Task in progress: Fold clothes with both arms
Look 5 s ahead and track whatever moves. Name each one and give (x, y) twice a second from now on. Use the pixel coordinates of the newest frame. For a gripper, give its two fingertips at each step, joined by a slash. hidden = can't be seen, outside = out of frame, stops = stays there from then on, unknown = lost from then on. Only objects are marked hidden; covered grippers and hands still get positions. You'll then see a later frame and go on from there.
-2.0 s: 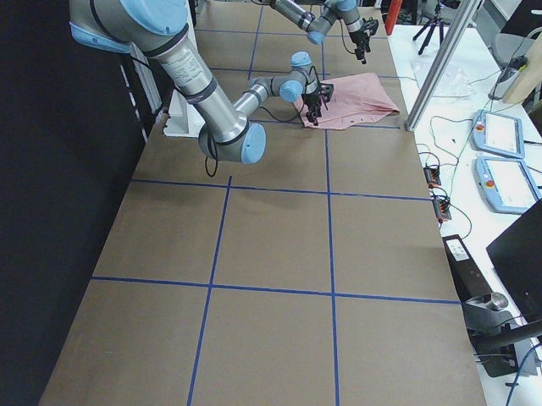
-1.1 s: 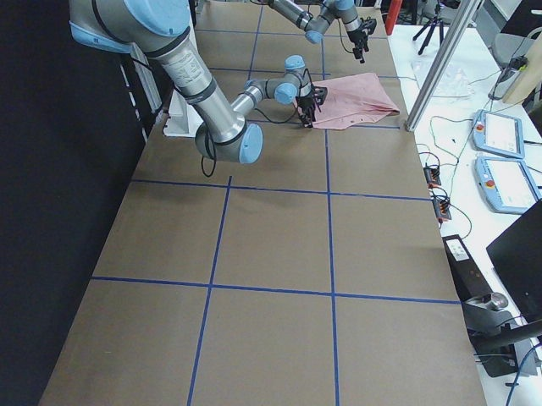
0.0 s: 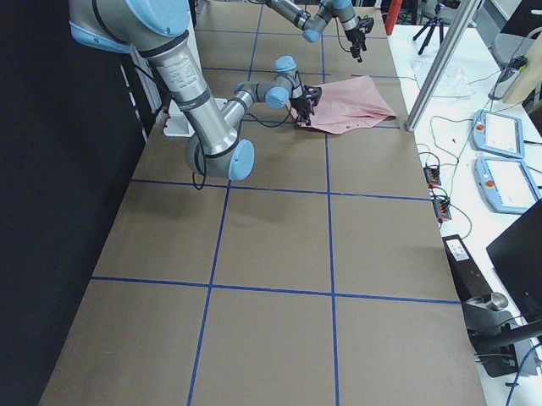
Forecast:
pink cloth: (344, 105) (330, 110) (317, 115) (307, 118) (307, 118) (307, 118) (307, 118) (306, 119) (306, 119) (306, 119) (296, 118)
robot's left gripper: (365, 53)/(360, 64) (364, 54)/(359, 64) (347, 59)/(344, 67) (300, 67)/(297, 73) (270, 86)/(271, 90) (261, 91)/(262, 95) (257, 92)/(257, 96) (256, 93)/(256, 97) (255, 95)/(255, 97) (254, 96)/(254, 96) (247, 80)/(247, 80)
robot's right gripper: (302, 125)/(301, 126) (267, 121)/(266, 122) (259, 121)/(258, 122) (259, 121)/(258, 122) (259, 120)/(259, 121) (259, 120)/(259, 121) (259, 121)/(259, 121) (259, 122)/(259, 122) (259, 122)/(259, 122) (259, 123)/(259, 124) (257, 118)/(257, 119)

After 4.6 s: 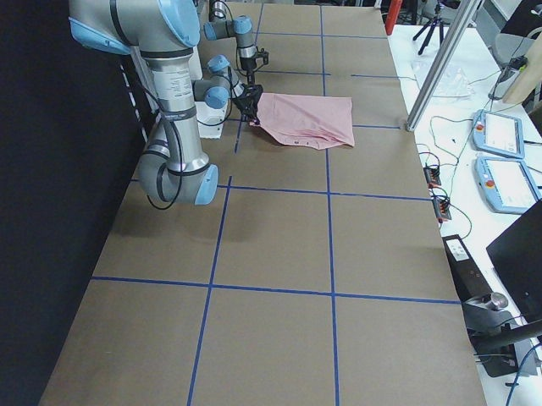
pink cloth: (306, 119) (292, 118) (281, 117) (285, 119) (289, 121) (293, 120) stops
robot's left gripper: (254, 94)/(254, 94) (243, 72)/(243, 72) (244, 60)/(243, 60) (263, 65)/(263, 65) (277, 69)/(277, 69) (309, 76)/(309, 77) (340, 67)/(339, 72) (341, 54)/(337, 64) (345, 27)/(337, 37) outside/(336, 1) outside
robot's right gripper: (259, 124)/(259, 124) (253, 112)/(253, 113) (246, 104)/(245, 105) (267, 107)/(267, 108) (290, 113)/(289, 114) (316, 119)/(316, 121) (349, 121)/(346, 132) (352, 122)/(351, 136) (354, 148)/(360, 165) (354, 196)/(367, 218) (306, 265)/(314, 295)

